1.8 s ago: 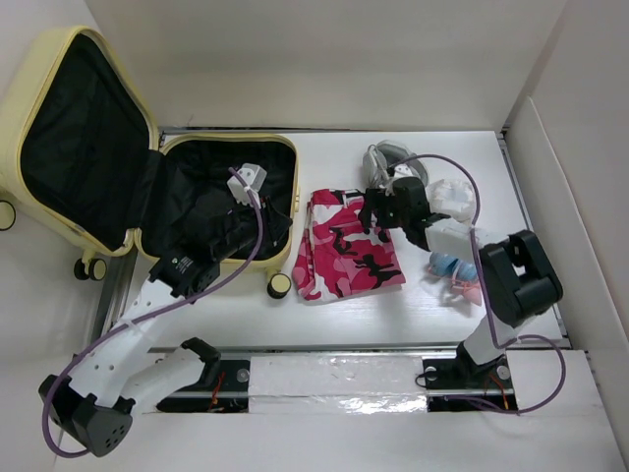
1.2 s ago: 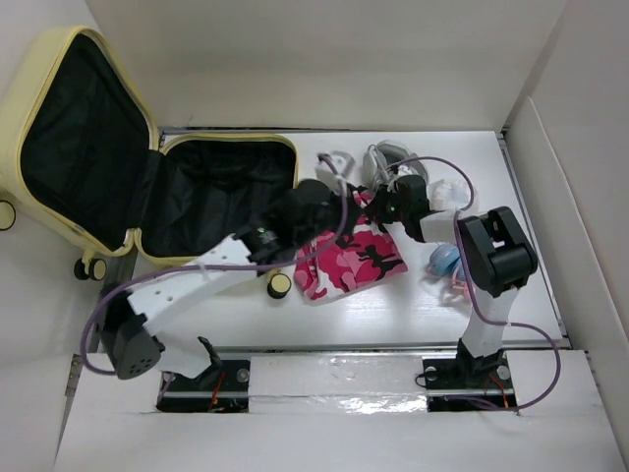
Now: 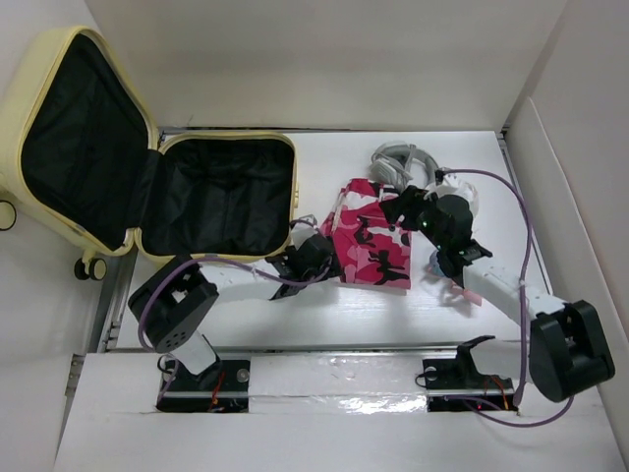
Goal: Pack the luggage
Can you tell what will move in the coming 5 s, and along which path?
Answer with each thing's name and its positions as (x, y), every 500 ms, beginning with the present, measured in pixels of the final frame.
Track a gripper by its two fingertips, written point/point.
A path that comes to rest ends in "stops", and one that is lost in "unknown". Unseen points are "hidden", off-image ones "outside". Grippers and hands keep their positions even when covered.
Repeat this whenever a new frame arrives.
pink camouflage garment: (368, 234) (368, 230) (368, 229) (368, 229) (366, 228) (362, 228) (346, 195) (268, 195) (224, 197) stops
robot's left gripper: (315, 268)/(338, 263) (315, 244)/(339, 236) (334, 274)/(360, 268) (344, 270)/(368, 252) (351, 265)/(359, 258) (334, 250)/(338, 249) (320, 167)/(323, 167) (207, 173)/(210, 172) (176, 211)/(188, 201) (186, 177)/(194, 172) (238, 205)/(253, 206)
robot's right gripper: (381, 202)/(398, 205) (383, 216)/(404, 214) (395, 217)/(399, 217) (392, 220)/(409, 217) (394, 221)/(409, 217) (396, 222)/(409, 218) (400, 222)/(413, 219) (399, 222)/(414, 219) (397, 223)/(414, 219) (421, 222)/(423, 222) (452, 204)/(479, 216)

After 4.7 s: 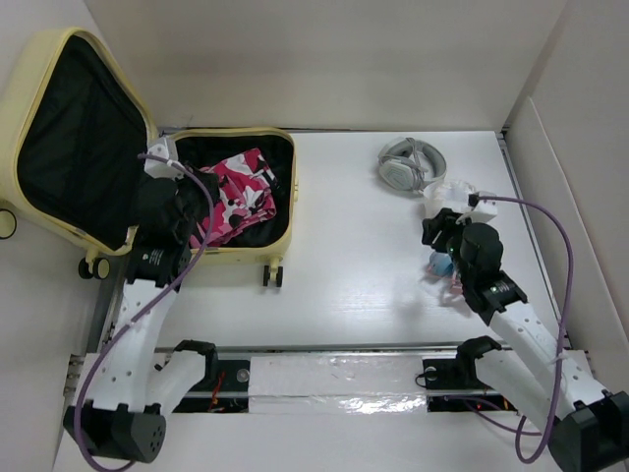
grey headphones: (412, 165) (412, 165) (412, 165) (412, 165) (412, 165) (412, 165) (412, 165) (412, 165) (412, 167) (387, 158) (257, 152)
white drawstring bag: (452, 204) (452, 204) (455, 199) (386, 184) (253, 188) (248, 211) (246, 221) stops
robot's left gripper: (213, 175)/(216, 174) (242, 220)/(260, 224) (251, 227)/(270, 233) (237, 221)/(258, 224) (220, 220)/(242, 220) stops
robot's right gripper: (427, 219)/(445, 222) (464, 198)/(489, 211) (474, 202)/(474, 202) (422, 165)/(425, 165) (259, 185)/(261, 184) (256, 214)/(263, 210) (290, 177)/(303, 172) (442, 156)/(456, 162) (437, 178)/(443, 182) (416, 157)/(419, 158) (250, 125)/(253, 125)

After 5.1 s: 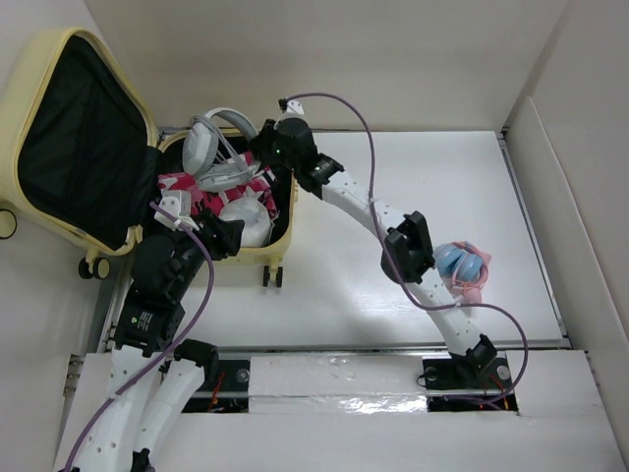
grey headphones: (222, 150) (226, 169) (220, 175) stops
pink and blue cat-ear headphones: (458, 269) (458, 269) (458, 269) (459, 269) (455, 269) (441, 269) (427, 270) (426, 270) (423, 269) (415, 256) (391, 234)
robot's left gripper: (220, 220)/(242, 220) (220, 220)/(242, 220) (224, 221)/(240, 222) (230, 225)/(244, 227) stops
robot's right gripper: (251, 142)/(254, 142) (249, 148)/(269, 152) (414, 162)/(414, 162) (508, 242)/(524, 265) (474, 248)/(487, 263) (425, 235)/(425, 236) (408, 195)/(424, 203) (439, 258)/(459, 273) (444, 263)/(464, 287) (436, 256)/(442, 264) (354, 186)/(356, 187)

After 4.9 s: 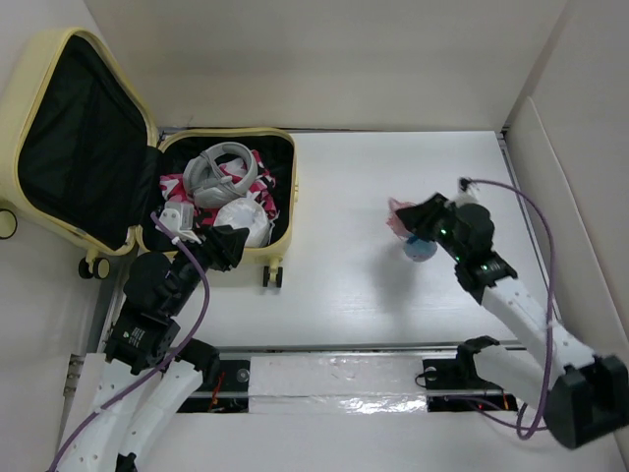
pink and blue cat-ear headphones: (415, 229) (323, 248) (324, 248) (324, 248) (323, 248) (322, 248) (320, 249) (325, 243) (243, 169) (177, 203) (174, 206)
robot's left gripper: (232, 225)/(248, 227) (212, 222)/(229, 222) (213, 222)/(232, 222) (223, 222)/(242, 223) (226, 222)/(245, 223) (227, 222)/(246, 224) (227, 222)/(246, 224) (227, 222)/(246, 224) (196, 224)/(213, 222) (187, 224)/(205, 220) (199, 216)/(211, 211)
robot's right gripper: (396, 210)/(401, 213) (265, 140)/(265, 140) (320, 219)/(346, 219) (351, 263)/(374, 263) (337, 268)/(357, 267) (337, 257)/(353, 259) (343, 253)/(349, 253) (351, 246)/(354, 246) (275, 163)/(278, 163) (201, 181)/(223, 180) (302, 167)/(302, 167)

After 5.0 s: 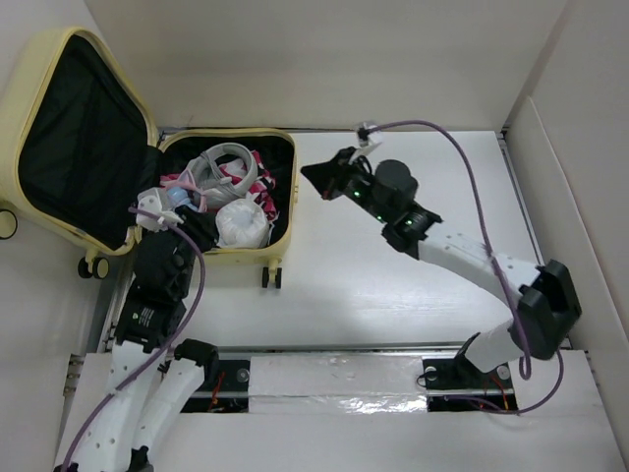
yellow suitcase: (145, 159) (145, 159) (145, 159) (146, 160) (177, 162) (206, 181) (214, 185) (216, 186) (216, 186) (214, 183) (210, 179)
robot's left gripper: (200, 216)/(211, 211) (162, 193)/(164, 191) (105, 249)/(127, 214) (67, 239)/(79, 218) (123, 204)/(127, 201) (230, 218)/(248, 219) (208, 186)/(237, 182) (141, 182)/(165, 161) (143, 181)/(167, 159) (150, 182)/(174, 161) (162, 178)/(186, 159)
robot's right gripper: (302, 167)/(302, 167) (357, 218)/(357, 218) (351, 227)/(351, 227) (343, 236)/(343, 236) (340, 237)/(340, 237) (340, 239)/(340, 239) (345, 232)/(345, 232) (310, 254)/(331, 235) (250, 237)/(276, 220) (282, 201)/(282, 201) (386, 175)/(398, 176)

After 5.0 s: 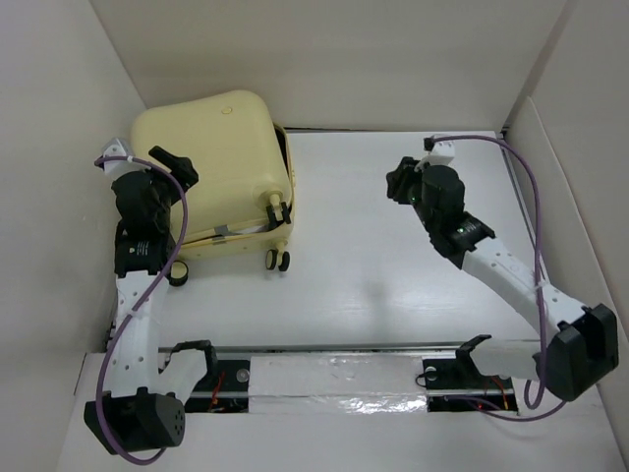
yellow suitcase: (210, 179) (210, 179) (226, 182) (246, 183) (269, 184) (291, 185) (287, 180) (280, 174) (273, 169) stops
robot's left gripper: (162, 178)/(186, 159) (164, 176)/(188, 158) (164, 172)/(189, 155) (167, 171)/(192, 154) (178, 144)/(199, 125) (189, 165)/(207, 149) (205, 215)/(219, 198) (211, 237)/(229, 221) (197, 213)/(207, 198) (191, 242)/(194, 229) (200, 240)/(205, 222)
robot's right gripper: (386, 175)/(399, 176) (267, 223)/(297, 205) (281, 213)/(298, 206) (379, 196)/(399, 192) (420, 181)/(420, 181) (377, 193)/(377, 193) (348, 132)/(370, 130) (352, 147)/(353, 147) (349, 225)/(355, 223) (348, 220)/(355, 217) (345, 224)/(352, 221)

